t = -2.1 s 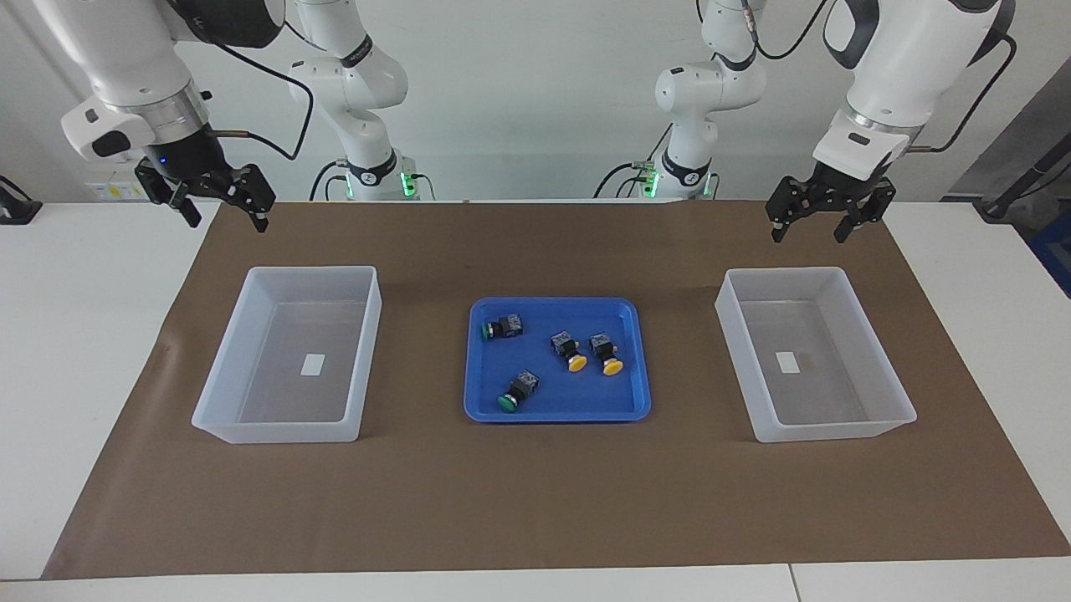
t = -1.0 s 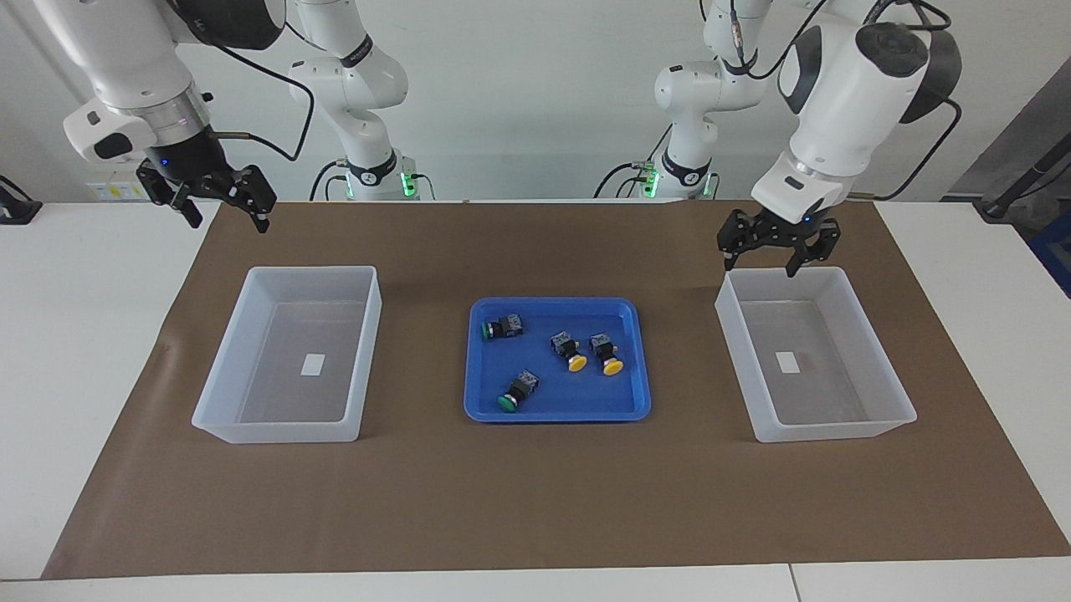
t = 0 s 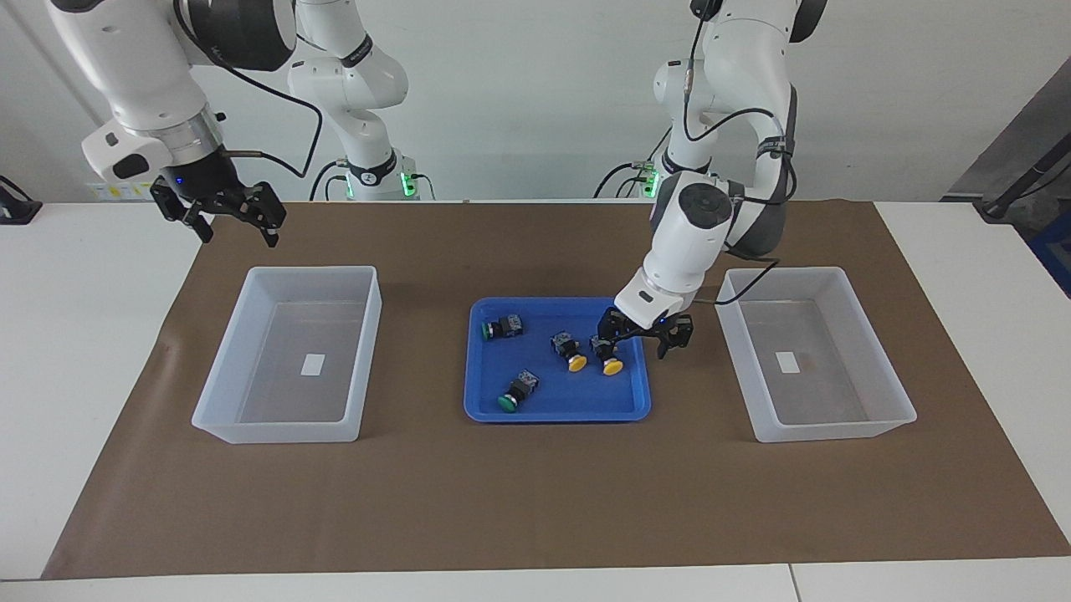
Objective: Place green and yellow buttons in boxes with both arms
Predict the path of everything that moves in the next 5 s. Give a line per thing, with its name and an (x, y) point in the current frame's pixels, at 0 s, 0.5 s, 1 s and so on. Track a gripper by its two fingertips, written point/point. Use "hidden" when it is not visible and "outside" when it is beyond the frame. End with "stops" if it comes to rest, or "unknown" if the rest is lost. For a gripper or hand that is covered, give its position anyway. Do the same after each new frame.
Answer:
yellow push button: (606, 355) (606, 355) (606, 355) (611, 355) (663, 359) (752, 360) (818, 361) (797, 374) (780, 381) stops
green push button: (502, 328) (502, 328) (502, 328) (502, 328) (502, 328) (502, 328) (502, 328) (502, 333) (461, 320) (339, 333) (296, 358)
robot's left gripper: (610, 353)/(657, 357) (596, 356)/(640, 358) (589, 355)/(628, 356) (598, 360)/(618, 360) (629, 365)/(649, 363) (733, 363)/(755, 361) (801, 361)/(823, 361) (781, 378)/(802, 378) (770, 381)/(804, 382) (779, 366)/(820, 370) (665, 369)/(701, 365)
robot's right gripper: (211, 239)/(272, 243) (258, 255)/(317, 260) (337, 300)/(391, 308) (434, 330)/(473, 353) (483, 322)/(507, 352) (499, 316)/(521, 345) (498, 315)/(516, 340) (502, 327)/(514, 340) (462, 310)/(478, 321) (333, 326)/(354, 330) (292, 356)/(314, 356)

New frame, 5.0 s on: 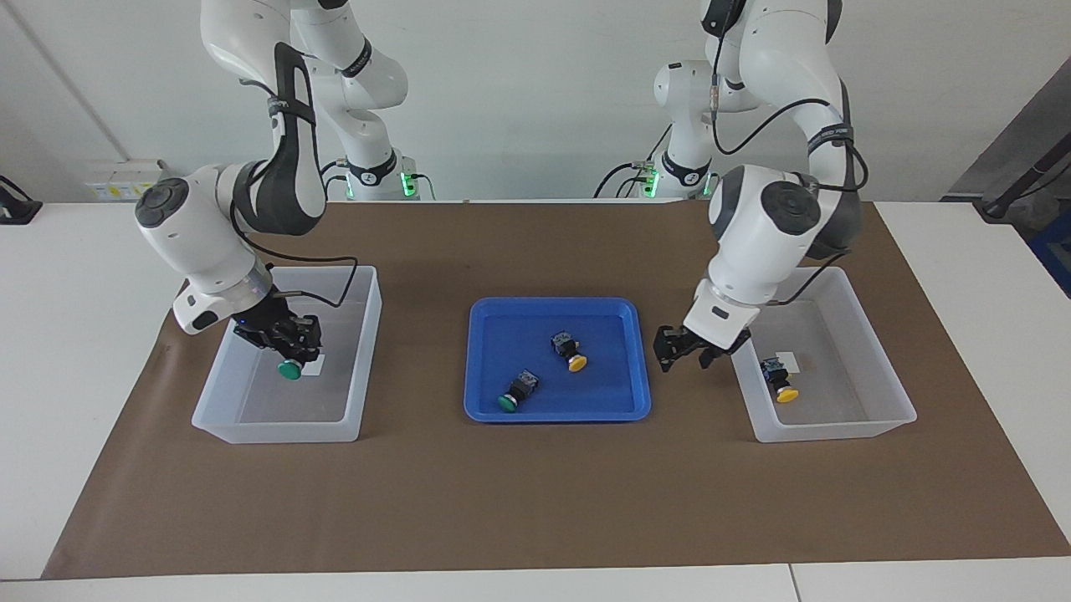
yellow push button: (569, 351) (569, 351) (569, 351) (567, 354) (588, 363) (668, 372) (786, 373) (806, 374) stops
green push button: (519, 391) (519, 391) (519, 391) (519, 391) (519, 391) (519, 391) (519, 391) (488, 378) (451, 361) (355, 341) (300, 334)
robot's left gripper: (669, 369)/(705, 366) (575, 363)/(604, 353) (561, 364)/(586, 354) (553, 359)/(572, 350) (571, 365)/(587, 357) (659, 380)/(677, 371) (774, 371)/(793, 366) (834, 367)/(853, 364) (804, 376)/(823, 374) (787, 363)/(826, 364) (765, 316)/(809, 317)
robot's right gripper: (292, 356)/(313, 356) (282, 369)/(305, 368) (269, 366)/(314, 365) (296, 347)/(344, 348) (388, 340)/(431, 352) (477, 360)/(515, 380) (505, 371)/(541, 391) (511, 380)/(530, 390) (476, 358)/(495, 365) (338, 329)/(360, 330) (297, 326)/(318, 326)

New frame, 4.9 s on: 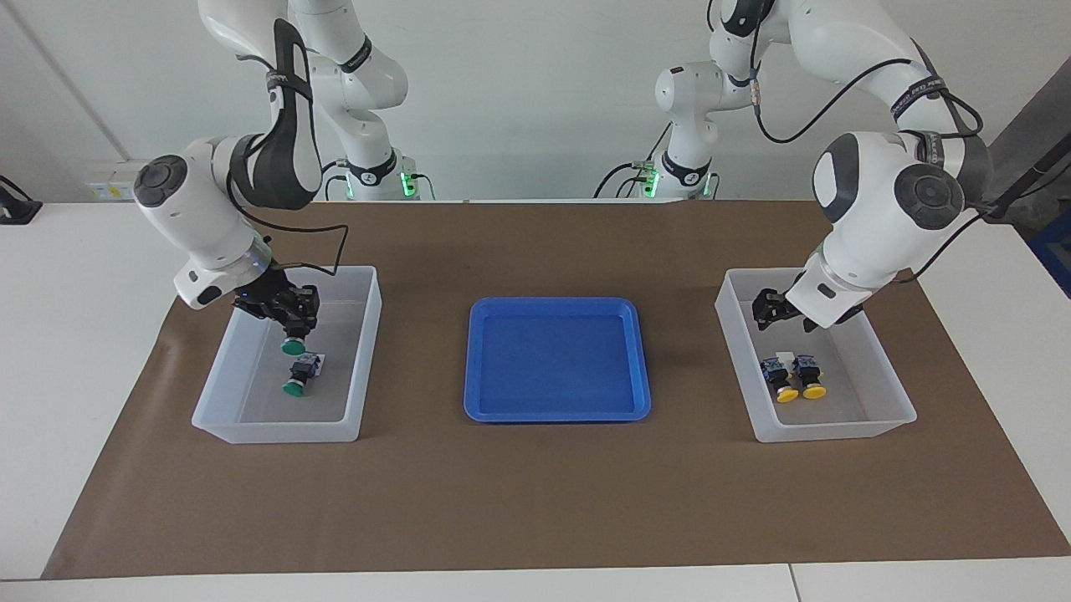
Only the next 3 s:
green push button: (296, 333) (319, 339) (330, 350) stops
robot's left gripper: (765, 325)/(807, 326) (748, 285)/(794, 287) (740, 271)/(797, 271) (759, 273)/(817, 273) (772, 276)/(830, 276) stops
robot's right gripper: (292, 326)/(313, 325) (316, 332)/(335, 333) (308, 341)/(344, 344) (266, 326)/(318, 327) (220, 257)/(281, 258) (207, 233)/(270, 235) (210, 233)/(273, 236)

